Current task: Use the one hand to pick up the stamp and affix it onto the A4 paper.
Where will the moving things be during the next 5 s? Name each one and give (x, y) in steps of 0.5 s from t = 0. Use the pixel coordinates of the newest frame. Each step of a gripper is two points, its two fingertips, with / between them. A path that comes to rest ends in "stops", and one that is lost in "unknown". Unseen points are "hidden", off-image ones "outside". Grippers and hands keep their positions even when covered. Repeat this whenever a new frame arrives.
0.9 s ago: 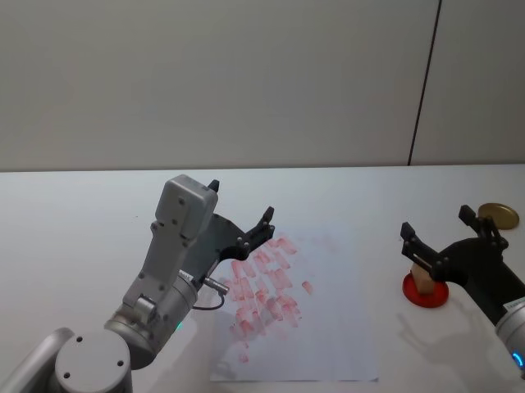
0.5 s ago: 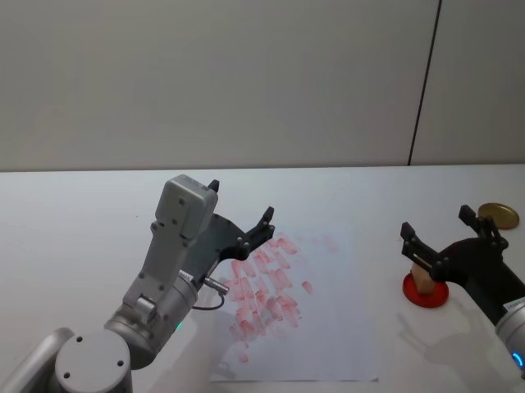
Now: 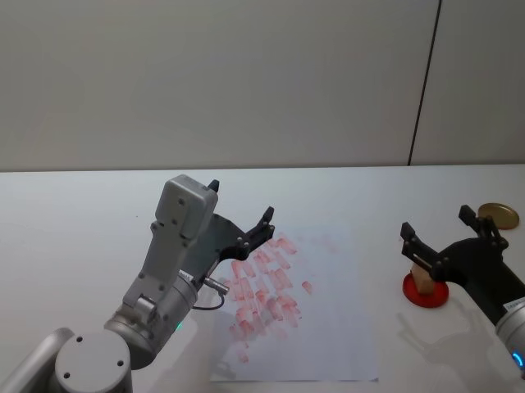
tan block stamp: (423, 276) (423, 276) (423, 276) (423, 276) (421, 276) (425, 276) (429, 273) (426, 251) (400, 225) (359, 238) (344, 250)
robot's right gripper: (403, 231)/(457, 213) (409, 236)/(464, 223) (414, 244)/(470, 237) (409, 258)/(462, 253) (406, 267)/(450, 264) (418, 274)/(438, 272) (426, 276)/(438, 275) (425, 248)/(437, 247) (396, 224)/(409, 222) (352, 240)/(364, 237) (338, 249)/(350, 246)

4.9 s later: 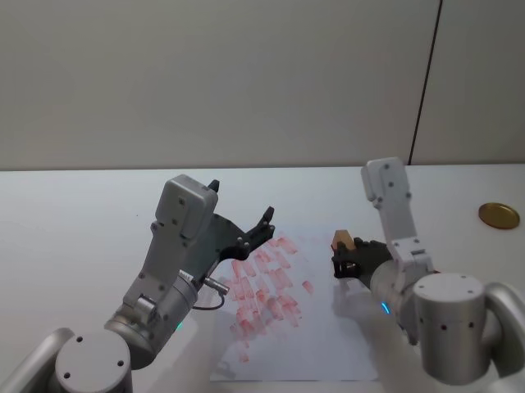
tan block stamp: (344, 248) (345, 255) (338, 255) (336, 254) (339, 246) (356, 235) (375, 225) (396, 222) (421, 251) (436, 274) (437, 279)
robot's right gripper: (339, 248)/(350, 245) (340, 254)/(351, 251) (334, 256)/(345, 253) (332, 258)/(343, 255) (333, 247)/(344, 245) (337, 236)/(348, 235) (351, 212)/(363, 211) (395, 223)/(407, 223) (418, 254)/(430, 254) (435, 268)/(448, 268) (423, 261)/(458, 262)

